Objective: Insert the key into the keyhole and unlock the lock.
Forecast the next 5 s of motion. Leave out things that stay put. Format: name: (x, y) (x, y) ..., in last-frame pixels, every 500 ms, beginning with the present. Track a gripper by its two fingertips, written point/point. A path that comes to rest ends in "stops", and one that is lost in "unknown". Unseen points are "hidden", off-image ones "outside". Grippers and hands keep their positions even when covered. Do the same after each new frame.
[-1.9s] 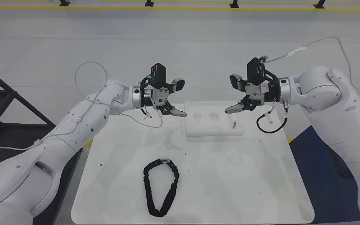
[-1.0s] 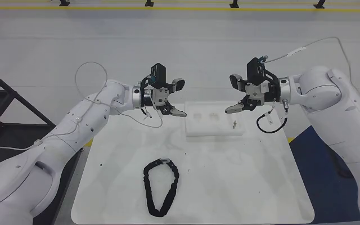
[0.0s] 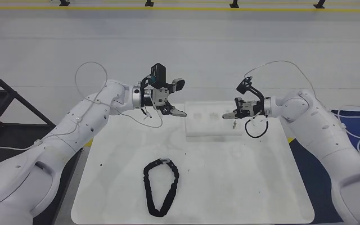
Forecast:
small silver key: (235, 124) (235, 124) (235, 124) (235, 124) (235, 124) (235, 124) (234, 124) (234, 121) (233, 113) (230, 105) (231, 102)
robot's right gripper: (223, 118)/(234, 104) (222, 120)/(237, 113) (221, 123)/(240, 118) (220, 125)/(241, 120) (227, 126)/(239, 123) (230, 126)/(236, 124) (234, 126)/(234, 126) (236, 120)/(236, 120) (233, 112)/(234, 112) (230, 104)/(231, 104) (228, 100)/(228, 100)

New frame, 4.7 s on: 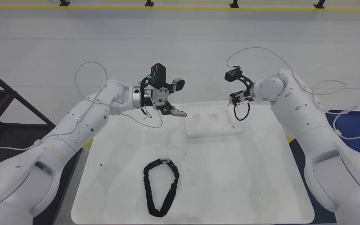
robot's left gripper: (185, 82)/(186, 117) (184, 82)/(186, 117) (185, 82)/(186, 117) (185, 82)/(186, 117) (181, 86)/(184, 120) (173, 118)/(176, 146) (170, 134)/(168, 163) (170, 137)/(165, 167) (165, 139)/(161, 169) (164, 144)/(160, 174) (166, 154)/(163, 172)

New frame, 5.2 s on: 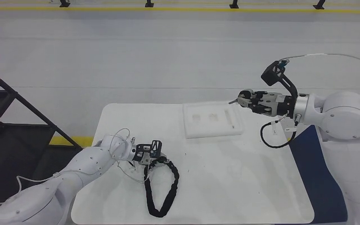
small silver key: (236, 101) (236, 101) (235, 111) (236, 130) (238, 133) (236, 137) (234, 141) (231, 143) (229, 144) (226, 144) (226, 142)
black chain lock: (161, 186) (164, 186) (179, 173) (199, 150) (206, 160) (209, 158) (212, 156) stops
robot's left gripper: (165, 161)/(165, 165) (173, 159)/(172, 161) (190, 150)/(189, 153) (208, 141)/(207, 144) (216, 139)/(215, 143) (214, 136)/(214, 139) (220, 139)/(220, 143) (220, 142)/(220, 145) (217, 143)/(217, 146) (214, 142)/(215, 145) (214, 142)/(214, 145)
robot's right gripper: (236, 100)/(237, 99) (236, 100)/(237, 99) (235, 110)/(236, 110) (236, 129)/(236, 129) (238, 132)/(238, 131) (234, 136)/(234, 135) (234, 141)/(234, 141) (233, 141)/(233, 141) (228, 143)/(228, 143) (224, 146)/(224, 146) (226, 139)/(226, 139)

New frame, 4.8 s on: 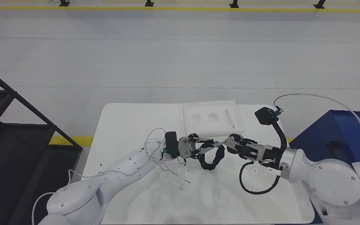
small silver key: (227, 142) (226, 142) (224, 141) (223, 140) (222, 141) (221, 142) (222, 136) (223, 134) (223, 135) (224, 137) (223, 139)
black chain lock: (211, 155) (210, 155) (210, 155) (209, 154) (209, 155) (210, 155) (209, 154) (207, 153) (205, 153) (202, 153) (201, 154)
robot's left gripper: (214, 142)/(215, 145) (213, 140)/(214, 144) (212, 140)/(213, 143) (212, 139)/(213, 142) (214, 140)/(214, 144) (215, 141)/(216, 144) (214, 138)/(215, 141) (211, 131)/(212, 134) (208, 133)/(208, 136) (213, 138)/(214, 140) (214, 138)/(214, 141)
robot's right gripper: (225, 141)/(225, 141) (225, 139)/(226, 139) (224, 138)/(224, 138) (222, 139)/(223, 139) (221, 140)/(222, 139) (220, 140)/(221, 140) (212, 137)/(228, 136) (214, 164)/(233, 138) (216, 166)/(234, 141) (214, 166)/(231, 130) (212, 168)/(229, 132)

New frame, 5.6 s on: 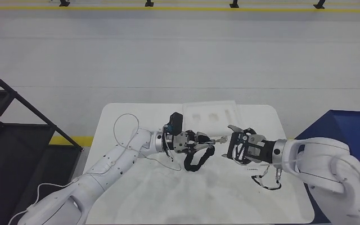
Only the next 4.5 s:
small silver key: (222, 140) (223, 141) (224, 142) (224, 143) (223, 143) (217, 147) (209, 153) (204, 157) stops
black chain lock: (199, 155) (200, 155) (202, 155) (204, 157) (209, 163) (210, 167) (206, 168) stops
robot's left gripper: (211, 140)/(211, 143) (213, 141)/(213, 143) (214, 141)/(214, 144) (216, 143)/(216, 146) (216, 144)/(216, 146) (208, 146)/(208, 148) (200, 151)/(200, 156) (195, 130)/(196, 160) (183, 100)/(185, 134) (167, 82)/(171, 114)
robot's right gripper: (223, 158)/(231, 126) (222, 149)/(227, 130) (223, 142)/(223, 141) (220, 141)/(220, 140) (218, 140)/(220, 138) (219, 149)/(237, 123) (218, 151)/(235, 124) (216, 143)/(228, 114) (216, 131)/(223, 99) (215, 116)/(222, 82)

